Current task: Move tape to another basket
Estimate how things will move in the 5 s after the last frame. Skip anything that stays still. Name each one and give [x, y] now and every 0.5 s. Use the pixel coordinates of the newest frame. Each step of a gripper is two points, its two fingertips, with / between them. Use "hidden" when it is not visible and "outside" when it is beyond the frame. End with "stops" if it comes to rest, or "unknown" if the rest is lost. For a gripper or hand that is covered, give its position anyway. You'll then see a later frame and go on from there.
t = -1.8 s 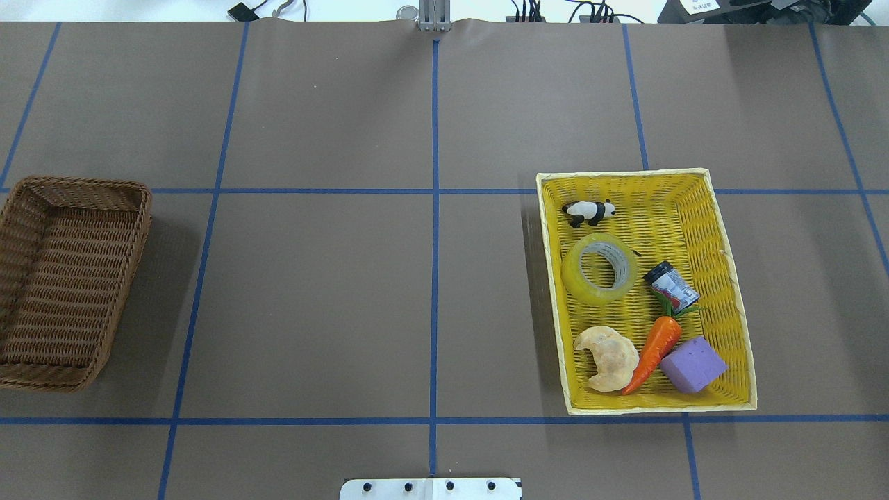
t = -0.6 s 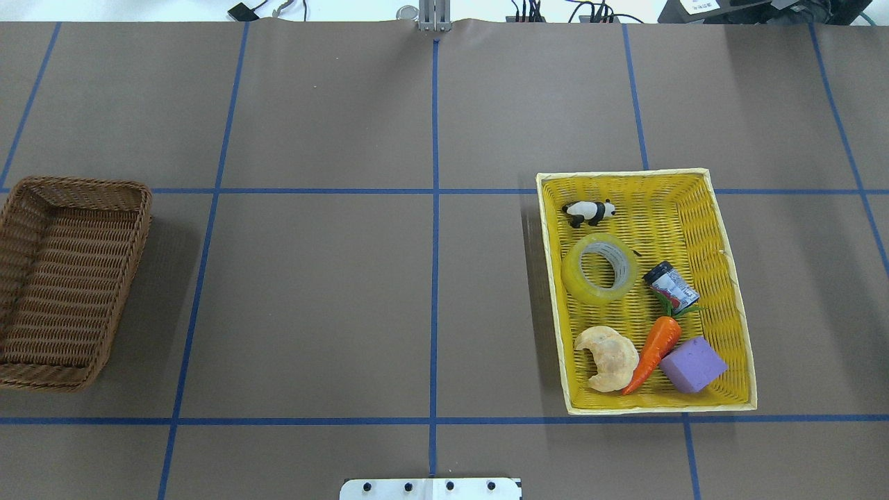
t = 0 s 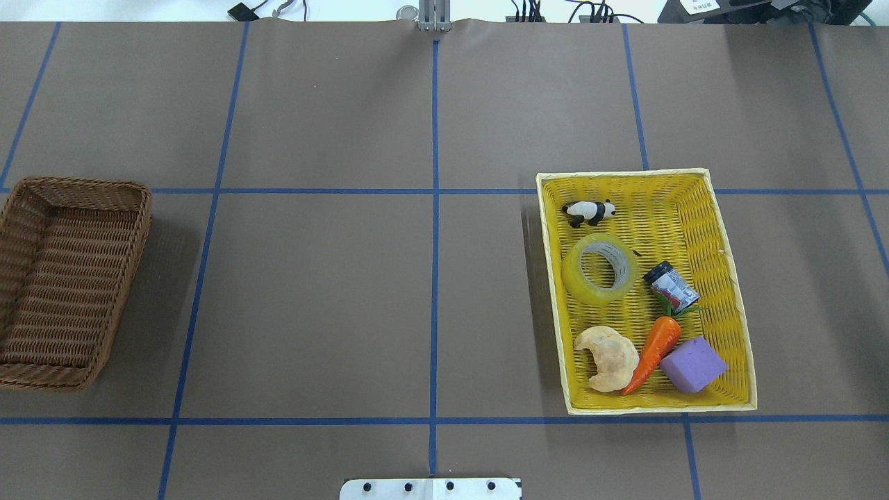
yellow tape roll: [600, 268] [600, 268] [600, 268] [600, 268] [600, 268] [600, 268] [599, 266] [603, 244] [607, 189] [559, 153] [477, 138]
robot's right gripper: outside outside [778, 154]/[817, 137] [674, 199]/[716, 180] [613, 237]/[655, 217] [603, 254]/[639, 235] [607, 261]/[632, 247] [619, 239]/[629, 234] [635, 178]/[646, 174] [597, 138]/[609, 135] [512, 137]/[525, 135]

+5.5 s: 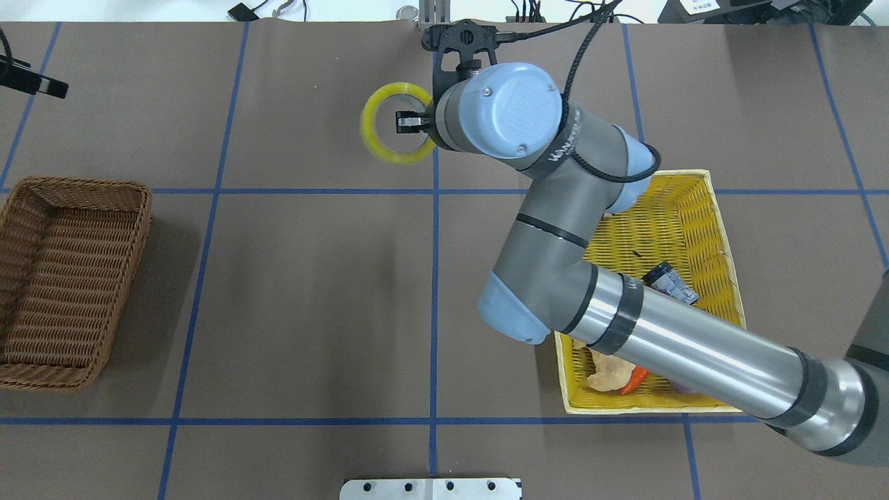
yellow tape roll: [400, 124] [352, 133] [304, 141] [262, 150] [249, 151] [244, 146] [246, 147] [247, 148] [240, 146] [213, 132] [185, 117]
robot's left gripper: [9, 64]/[45, 84] [116, 84]/[139, 103] [177, 95]/[194, 116] [200, 100]/[216, 120] [208, 108]/[223, 129] [218, 119]/[232, 140] [228, 129]/[237, 142] [228, 130]/[238, 142] [222, 132]/[232, 143] [209, 131]/[220, 139] [175, 112]/[191, 112]
robot's right gripper: [426, 126]/[439, 125] [360, 123]/[373, 123] [315, 139]/[329, 139] [293, 151]/[308, 150] [279, 150]/[294, 149] [277, 146]/[292, 146] [273, 153]/[301, 152] [260, 163]/[327, 160] [316, 152]/[380, 151] [491, 85]/[545, 85] [666, 63]/[720, 50]

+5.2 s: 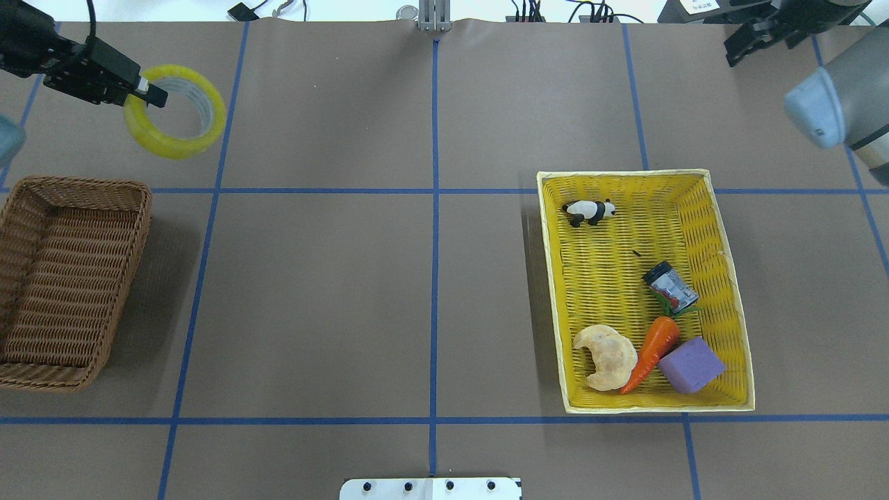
yellow tape roll: [175, 111] [85, 142] [26, 192] [6, 230] [2, 245] [6, 244] [15, 244] [24, 244] stops
robot's left gripper: [151, 107]/[168, 102] [62, 136]/[77, 125] outside/[3, 169] outside outside outside outside outside outside outside outside
robot's right gripper: [734, 63]/[789, 45] [881, 102]/outside outside outside outside outside outside outside outside stops

